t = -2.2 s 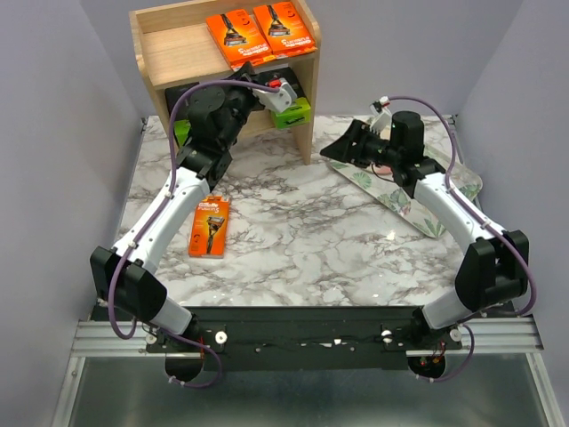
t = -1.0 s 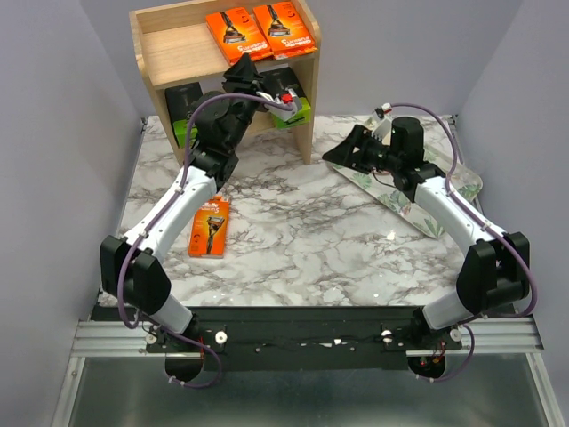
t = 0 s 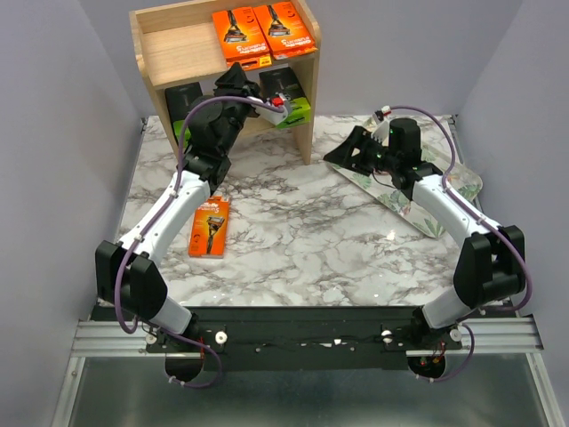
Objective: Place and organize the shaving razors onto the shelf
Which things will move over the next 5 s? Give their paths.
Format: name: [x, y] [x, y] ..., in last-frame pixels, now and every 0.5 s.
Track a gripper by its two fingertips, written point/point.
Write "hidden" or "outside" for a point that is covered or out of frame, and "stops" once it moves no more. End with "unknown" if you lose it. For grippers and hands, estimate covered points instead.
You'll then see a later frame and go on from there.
orange razor box: [241, 38] [241, 38] [240, 37] [235, 34] [229, 38] stops
orange razor box: [209, 227] [209, 227] [209, 227] [209, 227] [209, 227] [209, 227] [209, 227] [209, 227] [213, 227] [245, 233] [269, 246]
robot's left gripper: [239, 65]/[243, 71] [245, 67]/[251, 77] [250, 60]/[252, 62] [246, 60]/[246, 60] [238, 66]/[238, 66] [229, 83]/[244, 107] [152, 150]/[188, 160] [175, 231]/[195, 217] [194, 230]/[203, 219] [233, 231]/[242, 226] [240, 234]/[258, 234]
robot's right gripper: [326, 157]/[341, 163] [327, 157]/[341, 164] [326, 159]/[341, 166] [328, 159]/[343, 167] [327, 160]/[343, 168] [327, 160]/[343, 168] [308, 169]/[323, 175] [248, 200]/[265, 202] [245, 204]/[262, 205] [272, 206]/[290, 206] [285, 219]/[301, 219]

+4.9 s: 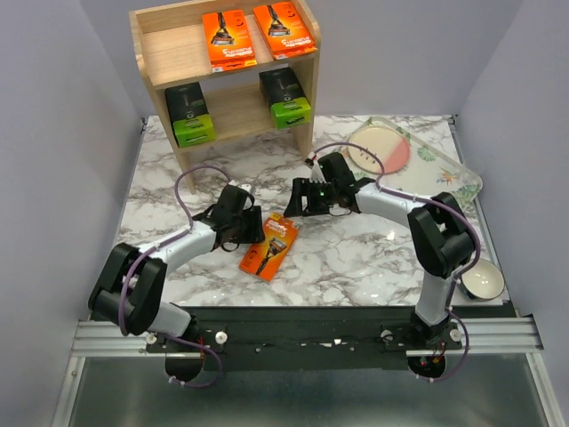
orange razor box: [269, 246] [269, 246] [278, 241] [285, 232] [290, 221] [291, 216] [289, 213] [288, 211] [288, 208] [277, 193] [245, 153]
robot's left gripper: [249, 237]/[263, 237] [243, 235]/[252, 235] [278, 283]/[278, 283] [275, 261]/[275, 261] [267, 233]/[274, 232] [268, 245]/[280, 241] [278, 231]/[287, 223] [275, 233]/[285, 223] [283, 227]/[288, 222] [266, 216]/[269, 214] [238, 177]/[242, 177]
robot's right gripper: [285, 215]/[303, 214] [282, 221]/[291, 220] [302, 221]/[304, 222] [317, 234]/[319, 235] [300, 233]/[313, 235] [312, 218]/[325, 219] [305, 216]/[312, 216] [306, 220]/[306, 220] [305, 220]/[305, 220] [310, 211]/[317, 213] [318, 190]/[326, 192]

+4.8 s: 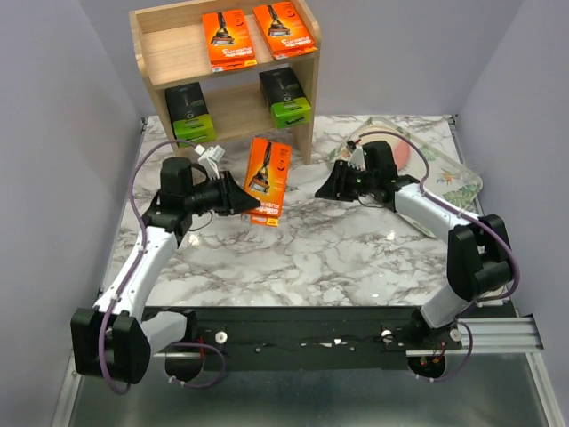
orange razor box: [268, 181] [214, 116] [186, 84] [171, 65] [169, 58] [175, 65] [177, 63] [178, 65] [177, 65] [161, 60] [148, 55]
robot's left gripper: [256, 202]/[259, 202] [222, 141]/[226, 142] [183, 110]/[185, 107] [173, 88]/[174, 83] [178, 86]/[178, 82] [181, 93]/[181, 88] [169, 92]/[168, 75] [166, 86]/[164, 73] [172, 104]/[170, 94] [167, 89]/[167, 89] [151, 96]/[151, 96]
robot's right gripper: [317, 194]/[325, 195] [321, 197]/[329, 199] [322, 197]/[330, 198] [319, 196]/[328, 197] [272, 144]/[280, 137] [268, 158]/[276, 152] [254, 146]/[260, 136] [253, 148]/[259, 137] [253, 151]/[260, 141] [254, 156]/[261, 146] [254, 155]/[261, 146]

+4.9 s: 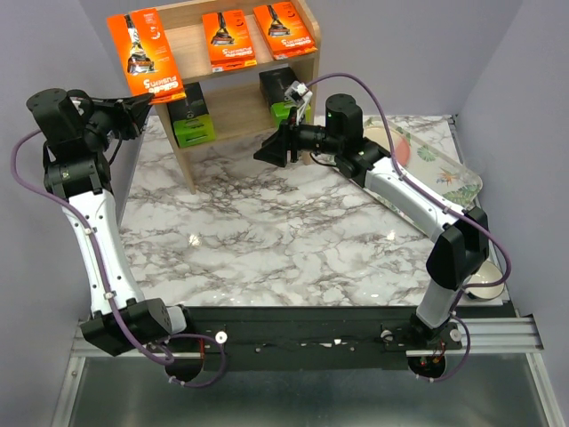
orange razor box: [147, 56] [153, 46] [158, 37] [168, 29] [164, 36] [171, 48] [176, 51] [174, 53] [171, 54] [170, 53] [169, 50]
robot's left gripper: [150, 95]/[150, 95] [164, 88]/[164, 88] [161, 78]/[161, 78] [170, 65]/[170, 65] [168, 78]/[168, 78] [168, 81]/[164, 70] [169, 70]/[168, 69] [170, 79]/[170, 79] [164, 80]/[164, 80] [165, 80]/[165, 80] [165, 76]/[165, 76]
robot's right gripper: [254, 156]/[261, 146] [254, 161]/[261, 152] [253, 162]/[261, 152] [252, 166]/[260, 156] [251, 166]/[259, 156] [251, 166]/[259, 156] [251, 168]/[259, 157] [251, 168]/[260, 158] [250, 170]/[259, 160] [249, 174]/[258, 164] [247, 178]/[256, 167]

